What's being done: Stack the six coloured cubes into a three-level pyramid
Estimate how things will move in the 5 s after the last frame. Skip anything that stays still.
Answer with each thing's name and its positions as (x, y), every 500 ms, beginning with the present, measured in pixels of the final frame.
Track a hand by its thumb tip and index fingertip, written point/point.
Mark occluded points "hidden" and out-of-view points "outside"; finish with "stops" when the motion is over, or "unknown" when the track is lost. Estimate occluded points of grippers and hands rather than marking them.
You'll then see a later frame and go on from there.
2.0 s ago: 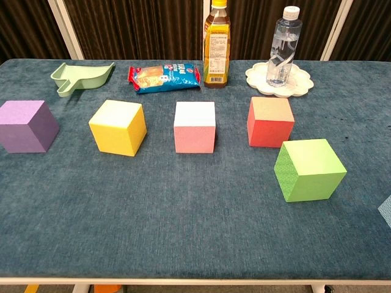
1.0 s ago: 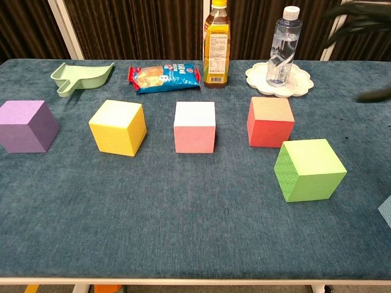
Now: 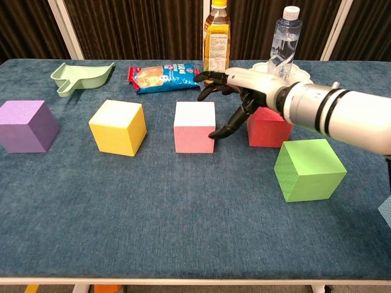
pink cube: (195, 127) (191, 122) (191, 108) (191, 111) stops
yellow cube: (119, 128) (119, 128) (119, 128) (119, 128) (119, 128) (119, 128) (119, 128) (120, 126) (129, 115) (148, 102) (155, 106)
left robot hand: outside outside outside outside (26, 98)/(71, 33) (75, 119)/(123, 66) (98, 135)/(140, 92) (102, 137)/(131, 100) (114, 126)/(134, 89) (137, 112)/(151, 76) (146, 116)/(160, 82)
right robot hand: (210, 136)/(194, 80) (192, 129)/(183, 73) (191, 115)/(185, 61) (208, 108)/(204, 58) (291, 56)/(303, 17) (366, 44)/(386, 1) (373, 56)/(390, 4) (374, 61)/(390, 9) (379, 59)/(390, 9) (384, 56)/(390, 7) outside

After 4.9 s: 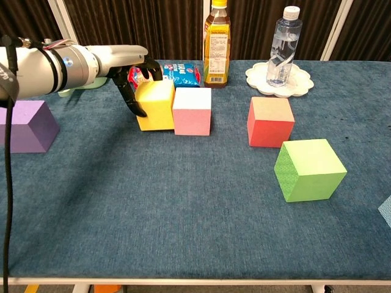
yellow cube: (155, 106) (158, 107) stops
red cube: (269, 122) (269, 122) (269, 122) (269, 122) (269, 122) (269, 122) (269, 122) (269, 122) (255, 112) (239, 107) (232, 109)
light blue cube: (387, 211) (387, 211) (387, 211) (387, 211) (387, 211) (387, 211) (387, 211) (387, 211) (386, 214) (383, 219) (379, 222)
left robot hand: (145, 115)/(159, 81) (149, 118)/(164, 84) (150, 120)/(165, 86) (153, 121)/(168, 86) (155, 123)/(173, 85) (154, 118)/(176, 73) (91, 86)/(112, 27) (57, 92)/(81, 29) (50, 84)/(74, 21) (50, 80)/(74, 14) (59, 89)/(90, 18)
right robot hand: outside outside outside outside outside outside (360, 106)/(339, 38) (291, 129)/(272, 73) (267, 118)/(254, 66) (245, 112)/(236, 63) (238, 114)/(229, 67)

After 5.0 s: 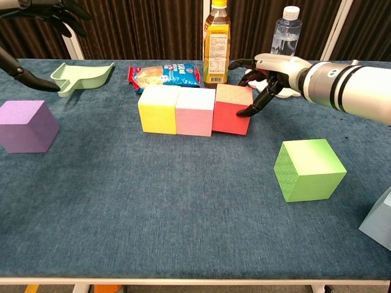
pink cube: (195, 112) (192, 111) (189, 110) (187, 110) (184, 110) (183, 110) stops
yellow cube: (159, 109) (156, 109) (152, 109) (151, 109) (148, 109) (146, 109) stops
red cube: (232, 109) (229, 112) (225, 111) (223, 111) (221, 110) (219, 110) stops
left robot hand: (59, 89)/(90, 18) (56, 91)/(87, 22) (54, 92)/(86, 23) (54, 93)/(85, 23) (55, 94)/(85, 25) (55, 94)/(85, 25) (54, 94)/(84, 25) (52, 93)/(82, 24) (38, 96)/(67, 28) (26, 119)/(51, 59) (21, 135)/(48, 82)
right robot hand: (238, 114)/(229, 67) (234, 116)/(224, 69) (230, 116)/(219, 68) (228, 116)/(216, 69) (226, 116)/(213, 69) (224, 116)/(211, 69) (222, 116)/(209, 69) (224, 111)/(210, 64) (264, 76)/(249, 20) (359, 54)/(343, 7) (360, 64)/(342, 19)

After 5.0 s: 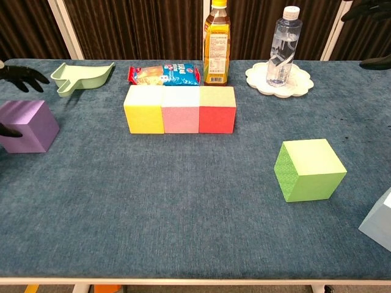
purple cube: (26, 126) (27, 128) (61, 86) (103, 51) (139, 61) (161, 69) (161, 74) (160, 78) stops
left robot hand: (21, 135)/(48, 82) (23, 143)/(44, 103) (58, 101)/(66, 56) (102, 65)/(108, 18) (140, 74)/(148, 32) (164, 82)/(173, 42) (164, 87)/(173, 48) (163, 90)/(172, 51) stops
right robot hand: (360, 64)/(342, 19) (354, 67)/(338, 3) (367, 59)/(352, 11) (377, 54)/(362, 6) (382, 55)/(367, 9) (385, 56)/(370, 11) (383, 57)/(369, 13) stops

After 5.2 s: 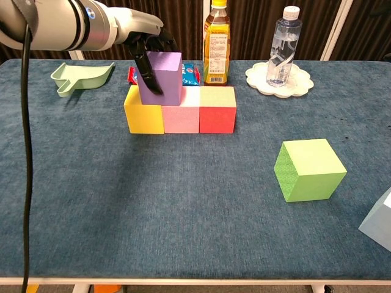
green cube: (309, 170) (309, 170) (309, 170) (309, 170) (309, 170) (309, 164) (292, 123) (250, 70) (219, 66) (207, 72) (204, 76)
left robot hand: (161, 93)/(177, 51) (159, 91)/(178, 40) (97, 68)/(111, 11) (21, 72)/(31, 10) (12, 83)/(24, 8) (9, 83)/(21, 9) (3, 81)/(14, 6) (2, 81)/(11, 6) (0, 84)/(9, 8) (1, 91)/(11, 16) (1, 93)/(12, 18)
right robot hand: (384, 57)/(370, 15) (386, 57)/(373, 14) (381, 95)/(358, 43) (358, 158)/(319, 89) (336, 183)/(292, 109) (323, 181)/(278, 109) (301, 134)/(265, 74) (254, 75)/(225, 27) (221, 69)/(195, 27) (209, 75)/(183, 33) (206, 79)/(180, 37)

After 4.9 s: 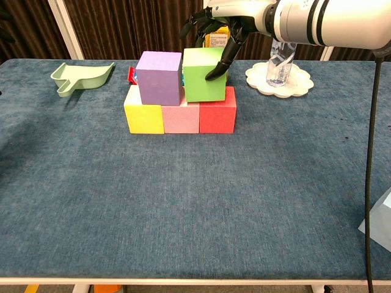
left robot hand: (1, 93)/(12, 17) (1, 94)/(13, 20) (1, 96)/(15, 23) (1, 96)/(13, 23) (0, 98)/(13, 25) (0, 99)/(13, 26) (0, 99)/(13, 26) (1, 100)/(14, 28) (0, 101)/(14, 28) (24, 93)/(40, 21) (85, 75)/(106, 7)
right robot hand: (206, 78)/(181, 37) (204, 82)/(178, 40) (203, 82)/(177, 40) (200, 81)/(174, 39) (200, 82)/(174, 36) (199, 81)/(175, 33) (200, 80)/(176, 31) (201, 82)/(178, 32) (202, 85)/(179, 33) (225, 74)/(206, 25) (281, 39)/(273, 7)

